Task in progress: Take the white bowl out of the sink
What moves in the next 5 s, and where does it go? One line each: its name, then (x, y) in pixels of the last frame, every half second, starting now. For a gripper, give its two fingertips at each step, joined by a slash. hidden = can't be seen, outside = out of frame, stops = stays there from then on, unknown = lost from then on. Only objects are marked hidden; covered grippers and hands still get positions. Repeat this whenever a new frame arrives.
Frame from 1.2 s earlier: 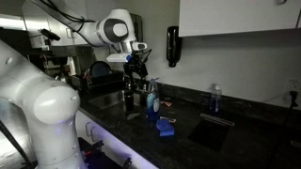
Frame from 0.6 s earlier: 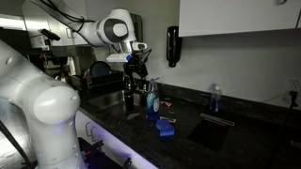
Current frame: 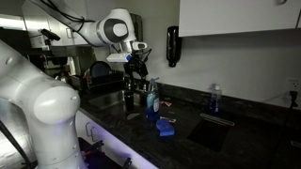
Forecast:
gripper: (145, 82)/(134, 81) (142, 75)/(132, 73) (134, 79)/(124, 77) (128, 88)/(117, 86) (129, 95)/(118, 95) (134, 103)/(122, 104) (133, 106)/(121, 108) (132, 112)/(121, 114) (133, 115)/(122, 117) (132, 117)/(121, 119) (130, 119)/(125, 120)

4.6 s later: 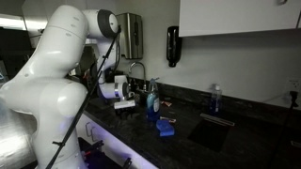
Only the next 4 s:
white bowl: (134, 118) (134, 118) (139, 111) (146, 97) (160, 95) (171, 96) (173, 101) stops
gripper: (131, 117)/(121, 119) (130, 120)/(126, 120) (133, 113)/(132, 113) (139, 98)/(138, 98) (152, 94)/(152, 95) (166, 97)/(165, 98) (166, 103)/(165, 103) (166, 101)/(161, 103) (168, 92)/(159, 97)

